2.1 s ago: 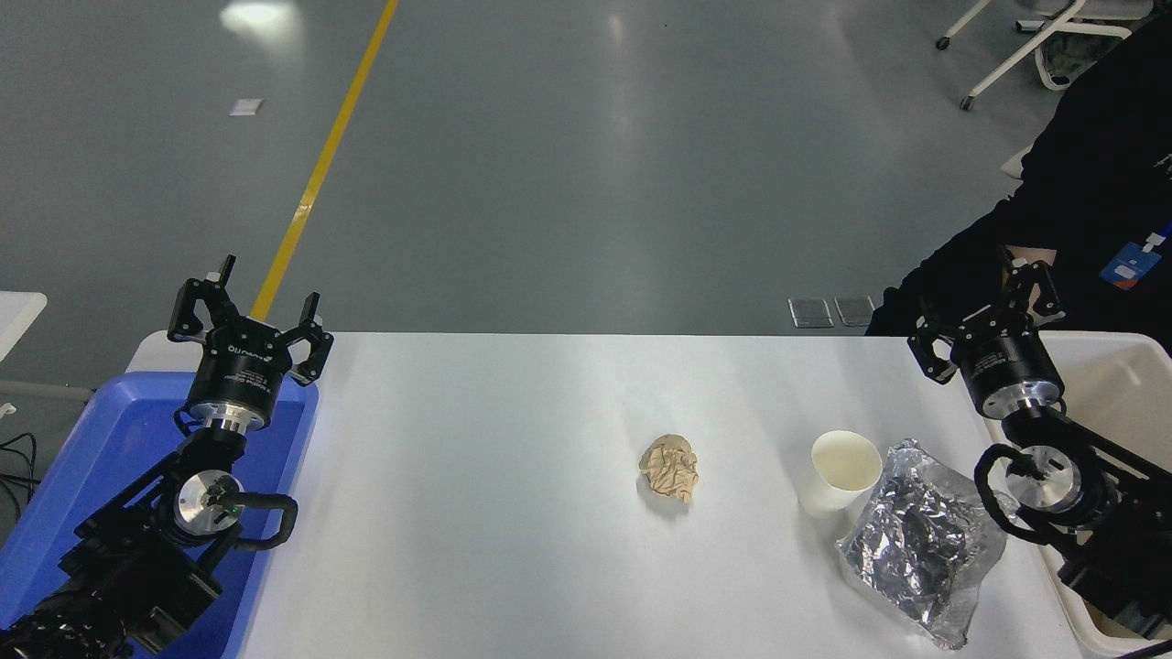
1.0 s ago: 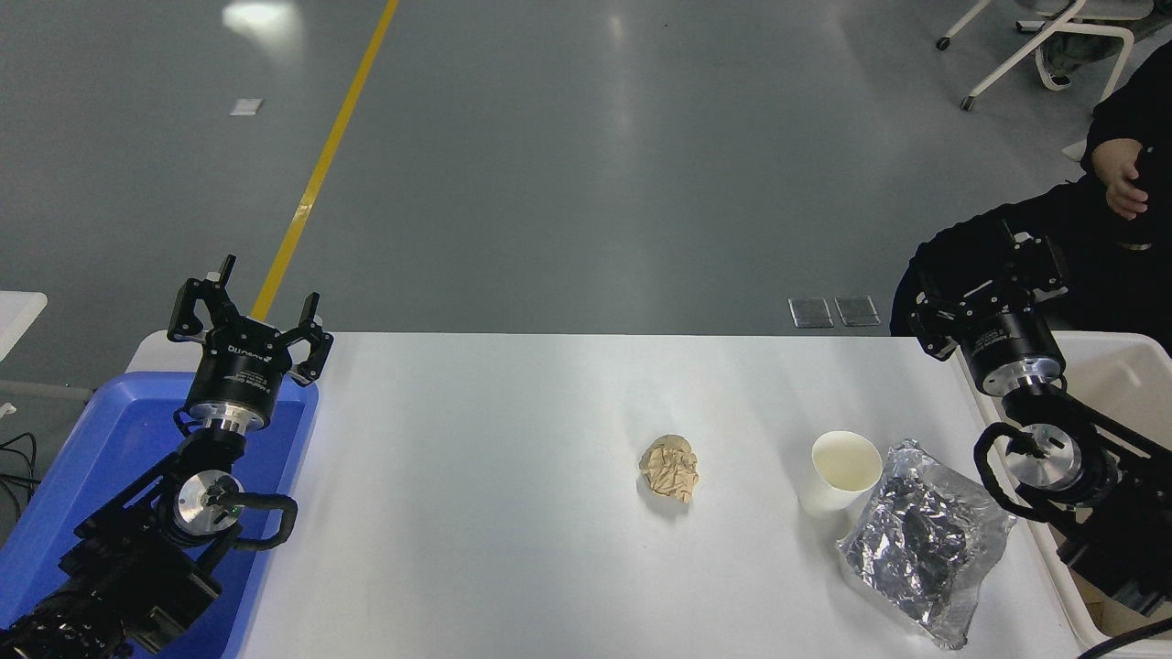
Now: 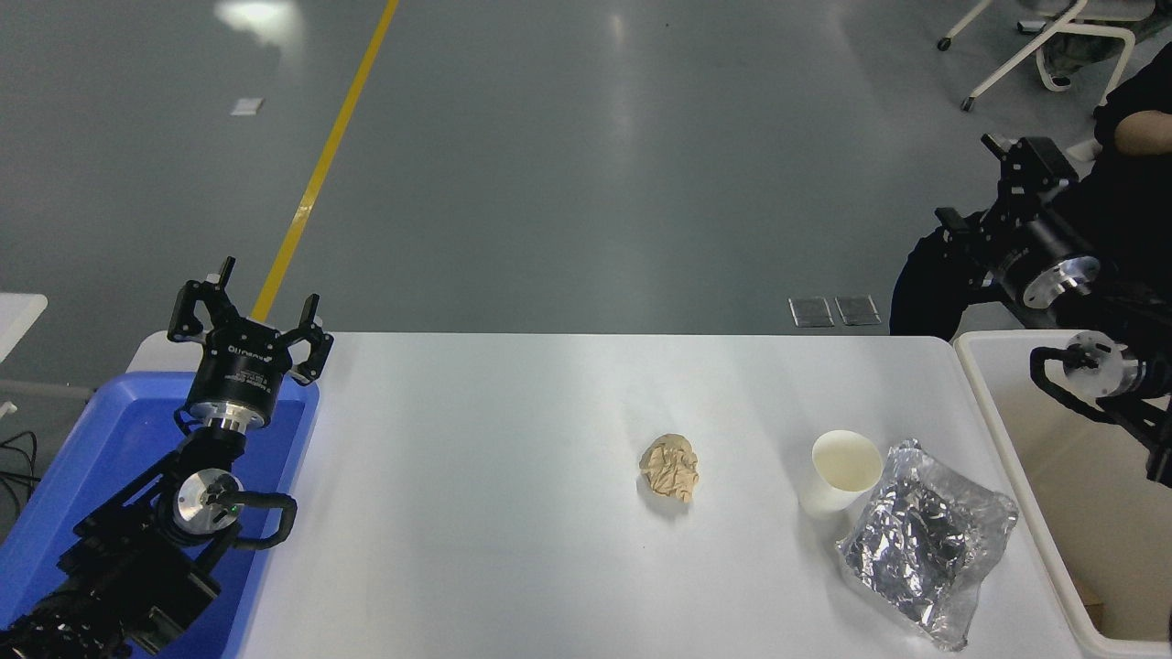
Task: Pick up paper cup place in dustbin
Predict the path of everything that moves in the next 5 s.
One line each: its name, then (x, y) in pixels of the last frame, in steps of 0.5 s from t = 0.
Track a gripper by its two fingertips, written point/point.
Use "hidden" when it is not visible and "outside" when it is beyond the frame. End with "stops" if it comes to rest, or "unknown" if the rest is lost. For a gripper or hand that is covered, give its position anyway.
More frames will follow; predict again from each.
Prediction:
white paper cup: (839, 472) (839, 472) (839, 472) (839, 472) (839, 472) (839, 472) (839, 472) (839, 473) (837, 458) (831, 418) (862, 303)
robot's right gripper: (982, 137)/(942, 207) (924, 164)/(957, 229) (878, 237)/(953, 277) (845, 313)/(938, 331) (821, 379)/(915, 384) (827, 417)/(912, 413) (828, 453)/(904, 448) (845, 466)/(906, 462) (868, 462)/(868, 462) (858, 425)/(858, 425) (892, 308)/(892, 308)

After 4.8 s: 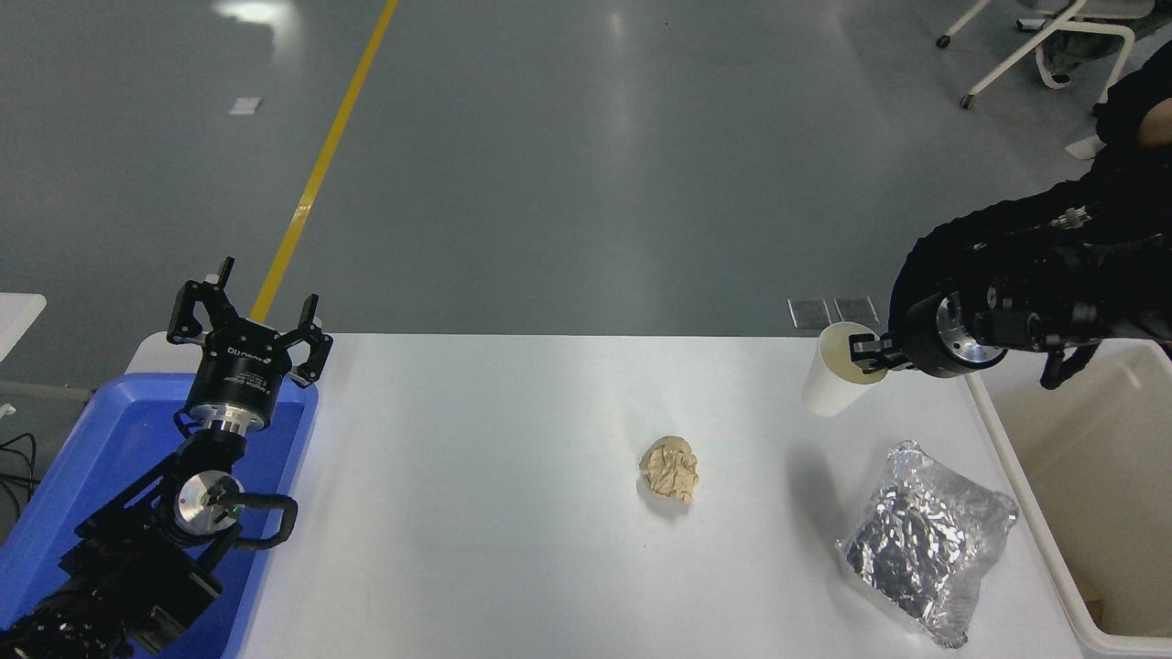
white paper cup: (844, 368) (888, 212) (908, 165) (969, 151) (1079, 177) (1170, 277) hidden hidden hidden hidden hidden
robot's right gripper: (872, 365)/(872, 365) (923, 226)/(923, 226) (952, 164)/(952, 164) (1001, 161)/(1001, 161) (1127, 189)/(1127, 189) outside outside outside outside (1128, 287)/outside (920, 159)/(980, 202)

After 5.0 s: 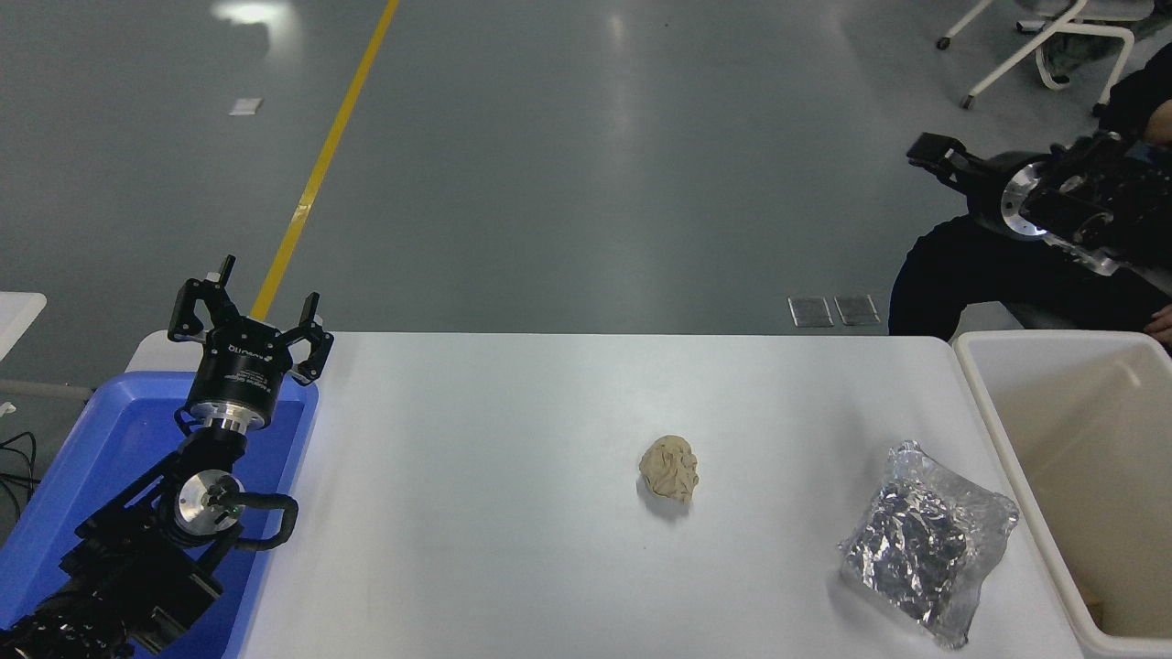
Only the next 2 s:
robot's right gripper: (917, 159)/(976, 201) (800, 220)/(871, 252) (783, 275)/(867, 304) (776, 282)/(865, 311) (778, 308)/(870, 331)

